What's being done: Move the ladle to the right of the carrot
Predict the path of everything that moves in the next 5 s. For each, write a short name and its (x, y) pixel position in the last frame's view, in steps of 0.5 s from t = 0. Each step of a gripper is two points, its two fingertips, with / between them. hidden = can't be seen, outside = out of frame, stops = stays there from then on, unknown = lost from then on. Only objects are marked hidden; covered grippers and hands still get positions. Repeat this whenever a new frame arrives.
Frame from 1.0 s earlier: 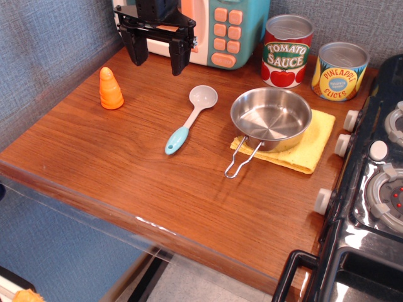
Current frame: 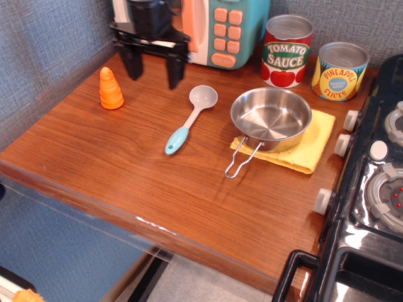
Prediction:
ladle with light blue handle: (192, 118) (192, 118) (192, 118) (193, 119) (196, 122) (162, 95) (147, 85) (155, 93) (160, 95) stops
black robot gripper: (135, 79)/(173, 89) (161, 109)/(199, 120) (159, 133)/(196, 145) (171, 136)/(192, 142) (176, 139)/(193, 144) (142, 112)/(158, 116) (126, 102)/(140, 106) (134, 110)/(151, 116) (140, 111)/(163, 120) (145, 97)/(175, 112) (151, 95)/(184, 110)

